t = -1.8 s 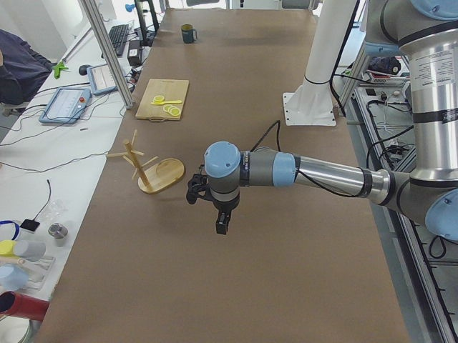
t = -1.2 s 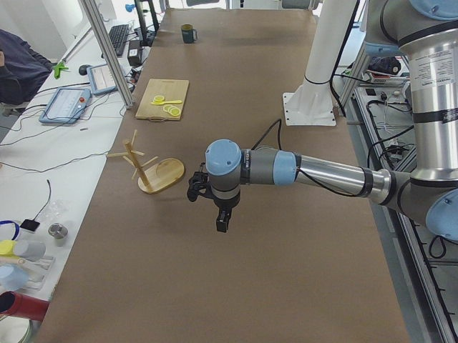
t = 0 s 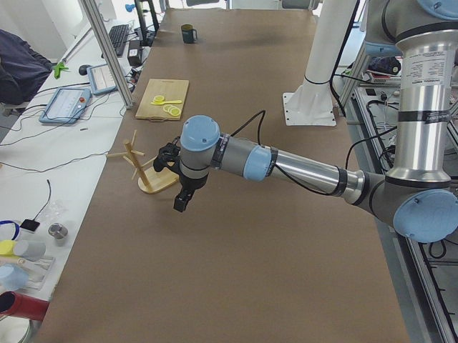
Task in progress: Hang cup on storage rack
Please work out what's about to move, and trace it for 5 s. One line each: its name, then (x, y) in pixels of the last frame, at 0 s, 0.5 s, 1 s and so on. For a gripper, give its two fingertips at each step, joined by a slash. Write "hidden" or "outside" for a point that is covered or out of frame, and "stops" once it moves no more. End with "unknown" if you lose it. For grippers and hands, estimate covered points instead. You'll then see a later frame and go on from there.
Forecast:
robot's left gripper: (184, 208)/(197, 186) (179, 212)/(194, 190) (185, 217)/(200, 196) (186, 218)/(201, 197) (186, 219)/(201, 198) stops
robot's right gripper: (225, 2)/outside (212, 1)/outside (196, 8)/(191, 1) (192, 18)/(187, 13) (188, 22)/(184, 16) (187, 26)/(184, 21) (187, 28)/(185, 24) (187, 29)/(187, 28) (186, 28)/(186, 28) (186, 23)/(186, 22) (187, 21)/(187, 20)

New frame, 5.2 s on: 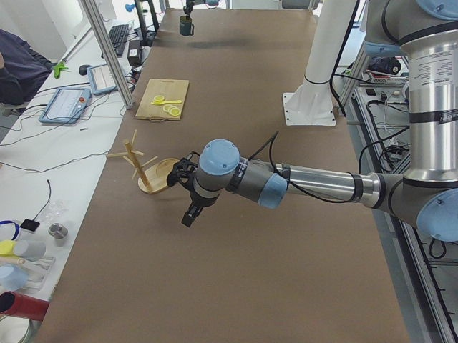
dark teal mug with yellow interior: (186, 26) (192, 39) (199, 53) (205, 67) (215, 78) (219, 87) (220, 94) (221, 101) stops
robot's left gripper: (189, 221)/(204, 200) (189, 222)/(204, 200) (189, 223)/(204, 201) (189, 224)/(204, 202) (189, 224)/(204, 202) (189, 224)/(204, 202) (189, 223)/(203, 201) (185, 220)/(201, 198) (183, 218)/(198, 197) (182, 215)/(197, 194) (182, 208)/(196, 186)
robot's right gripper: (187, 22)/(188, 22) (189, 31)/(189, 31) (199, 44)/(200, 44) (210, 61)/(210, 60) (220, 73)/(221, 73) (231, 84)/(232, 84) (230, 93)/(231, 93) (228, 97)/(229, 97) (224, 95)/(229, 95) (210, 77)/(225, 74) (202, 56)/(214, 51)

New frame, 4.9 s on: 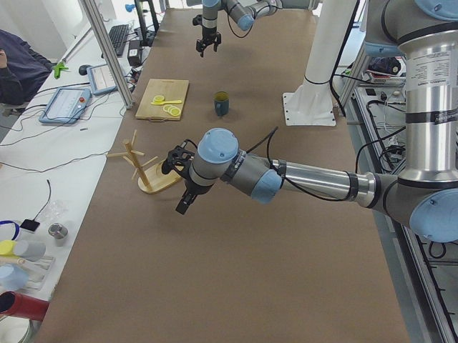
robot's left gripper: (182, 209)/(196, 188) (186, 190)/(199, 170) (190, 173)/(202, 155) (195, 158)/(206, 143) (204, 139)/(215, 126) (210, 130)/(221, 119) (213, 123)/(223, 114) (212, 123)/(222, 114) (212, 121)/(220, 114) (212, 120)/(220, 113) (214, 117)/(218, 112)
robot's right gripper: (203, 59)/(215, 55) (204, 37)/(211, 29) (211, 13)/(213, 5) (224, 2)/outside (231, 6)/outside stops

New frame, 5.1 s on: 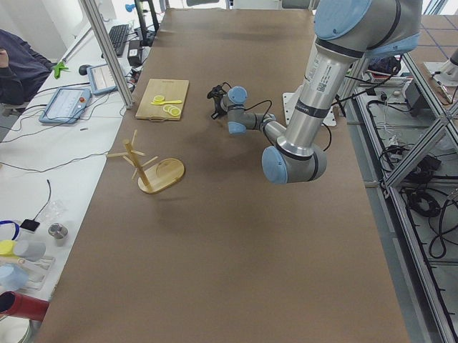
dark teal mug with yellow interior: (221, 104) (221, 104) (221, 103) (221, 102) (219, 97) (215, 89) (210, 80) (198, 73) (177, 79) (150, 92) (140, 111)
robot's left gripper: (214, 116)/(218, 112) (214, 115)/(218, 111) (215, 114)/(218, 111) (217, 113)/(217, 112) (216, 110)/(217, 110) (215, 103)/(216, 102) (212, 95)/(212, 94) (206, 85)/(206, 84) (187, 84)/(187, 83) (162, 97)/(161, 96) (152, 115)/(151, 114)

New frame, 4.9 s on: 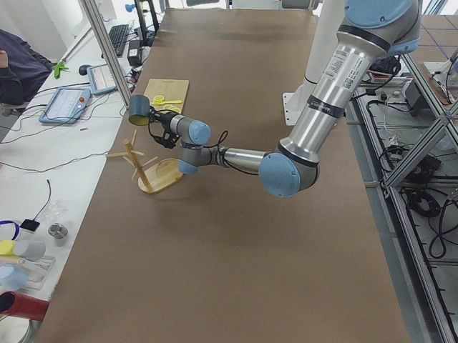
dark teal mug with yellow interior: (140, 110) (139, 119) (139, 130) (139, 134) (138, 136) stops
robot's left gripper: (153, 113)/(152, 113) (153, 125)/(152, 124) (152, 133)/(151, 132) (153, 139)/(152, 138) (153, 140)/(152, 140) (160, 142)/(149, 139) (165, 140)/(148, 134) (171, 127)/(155, 119) (180, 121)/(169, 107) (190, 144)/(191, 124) (188, 166)/(197, 147)

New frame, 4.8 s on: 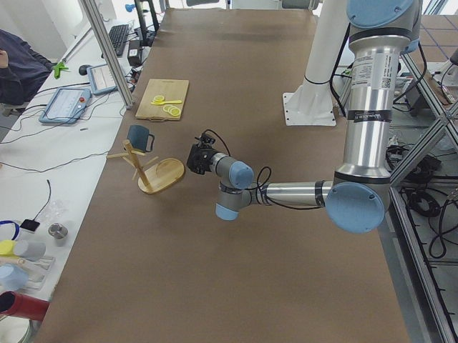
robot's left gripper: (189, 157)/(196, 137) (186, 178)/(198, 161) (172, 199)/(187, 185) (148, 225)/(166, 216) (135, 244)/(156, 238) (135, 252)/(158, 241) (158, 259)/(176, 240) (182, 254)/(192, 230) (203, 252)/(205, 227) (208, 254)/(209, 228) (207, 248)/(209, 222)

